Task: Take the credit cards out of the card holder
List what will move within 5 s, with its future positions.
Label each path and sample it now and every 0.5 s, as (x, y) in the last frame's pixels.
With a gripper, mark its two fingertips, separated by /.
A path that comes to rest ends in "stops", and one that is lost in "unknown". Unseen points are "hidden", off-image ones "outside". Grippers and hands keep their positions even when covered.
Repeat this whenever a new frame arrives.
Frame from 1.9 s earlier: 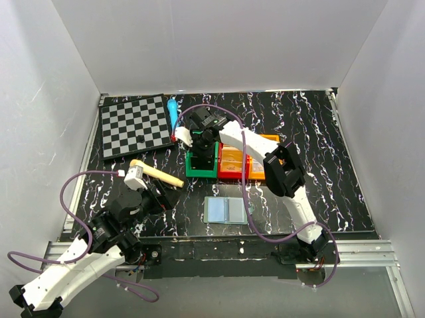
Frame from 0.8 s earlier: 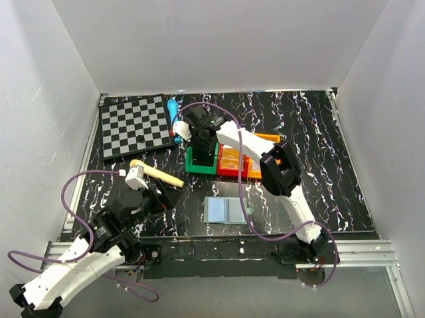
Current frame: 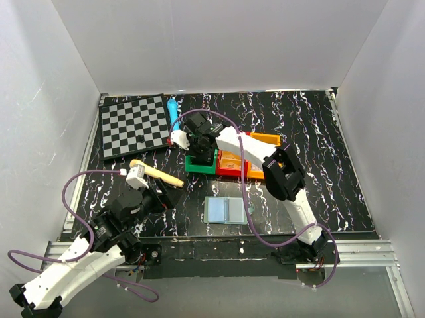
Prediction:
robot's left gripper: (166, 194)/(183, 190) (167, 193)/(184, 190) (167, 194)/(184, 190) (167, 195)/(184, 191) (167, 195)/(184, 191) (167, 195)/(184, 191) (168, 194)/(186, 190) (184, 195)/(201, 193) (199, 208)/(216, 207) (201, 206)/(217, 205) (203, 207)/(219, 206)
robot's right gripper: (199, 159)/(199, 159) (201, 156)/(201, 156) (201, 153)/(201, 153) (203, 151)/(203, 151) (204, 151)/(205, 149) (206, 151)/(207, 145) (220, 133)/(227, 126) (254, 184)/(273, 180) (251, 210)/(264, 208) (251, 211)/(256, 210) (249, 209)/(249, 209)

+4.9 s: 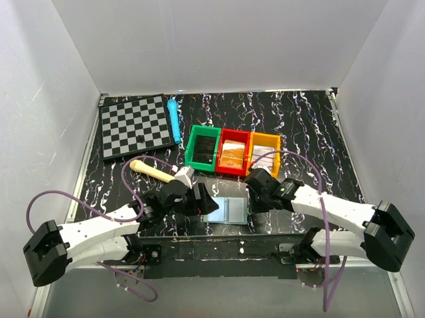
light blue card holder: (226, 211) (224, 210) (223, 209) (223, 209) (222, 209) (223, 209) (225, 209) (225, 209) (224, 209) (231, 211) (235, 213)
robot's left gripper: (202, 207)/(218, 206) (212, 204)/(229, 204) (216, 205)/(232, 206) (221, 207)/(234, 209) (222, 206)/(236, 207) (223, 206)/(236, 207) (224, 207)/(236, 208) (222, 206)/(236, 208) (213, 201)/(228, 202) (218, 204)/(232, 205) (217, 205)/(232, 206)
robot's right gripper: (251, 210)/(251, 210) (245, 208)/(245, 208) (242, 207)/(242, 207) (241, 207)/(241, 207) (240, 208)/(240, 208) (240, 207)/(240, 207) (240, 206)/(240, 206) (240, 206)/(240, 206) (240, 206)/(240, 206) (245, 206)/(247, 206) (251, 208)/(259, 207)

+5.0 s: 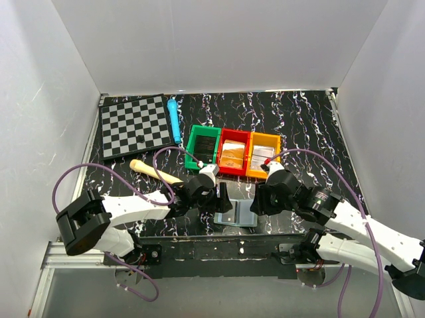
robot's left gripper: (217, 205)/(232, 206) (219, 204)/(232, 205) (220, 206)/(230, 207) (218, 209)/(228, 210) (215, 210)/(224, 211) (220, 208)/(228, 209) (222, 212)/(228, 212) stops
robot's right gripper: (251, 208)/(258, 207) (235, 212)/(239, 211) (236, 216)/(240, 216) (233, 214)/(237, 214) (229, 212)/(234, 213) (232, 211)/(239, 211) stops

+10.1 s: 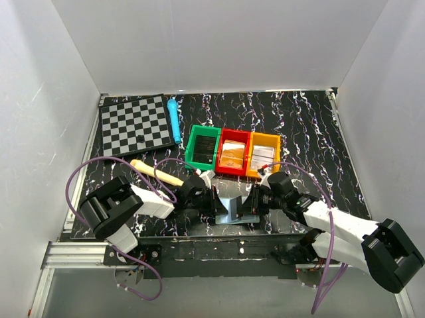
black credit card with chip: (236, 207) (236, 207) (240, 207) (243, 203) (244, 196) (231, 213) (229, 219) (228, 221) (225, 202) (221, 194) (219, 192)
robot's left gripper: (226, 212)/(227, 212) (226, 212)/(227, 212) (226, 212)/(227, 212) (219, 211)/(223, 211) (215, 188)/(225, 190) (217, 189)/(222, 200) (222, 208)/(222, 212) (222, 213)/(222, 214) (214, 194)/(214, 195) (209, 188)/(209, 188) (208, 188)/(208, 189)
robot's right gripper: (238, 210)/(239, 210) (239, 210)/(239, 210) (243, 211)/(243, 211) (246, 207)/(246, 207) (250, 198)/(250, 198) (237, 217)/(237, 217) (235, 219)/(235, 219) (234, 219)/(235, 218) (237, 204)/(242, 198) (234, 196)/(237, 191) (236, 192)/(239, 186)

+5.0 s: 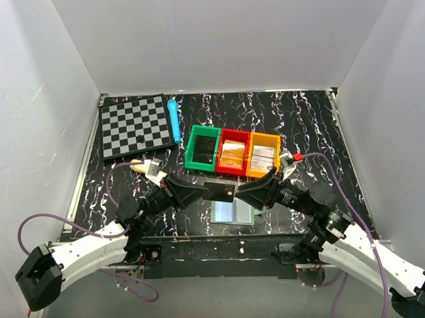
black credit card with chip: (218, 192) (219, 192) (221, 193) (226, 200) (230, 215) (229, 216) (229, 215) (228, 215) (227, 212) (223, 197) (218, 182)
robot's left gripper: (208, 188)/(208, 188) (209, 188)/(209, 189) (210, 189)/(210, 189) (199, 169)/(204, 184) (226, 190)/(224, 200) (227, 206)/(225, 212) (228, 204)/(228, 210) (229, 207)/(228, 209) (229, 209)/(229, 211) (229, 208)/(229, 209) (219, 182)/(219, 183)
robot's right gripper: (236, 192)/(238, 187) (228, 197)/(231, 192) (227, 195)/(227, 195) (235, 203)/(235, 203) (238, 216)/(238, 216) (237, 216)/(237, 216) (236, 215)/(236, 215) (236, 215)/(236, 215) (236, 215)/(236, 215) (236, 218)/(237, 212) (246, 210)/(249, 203)

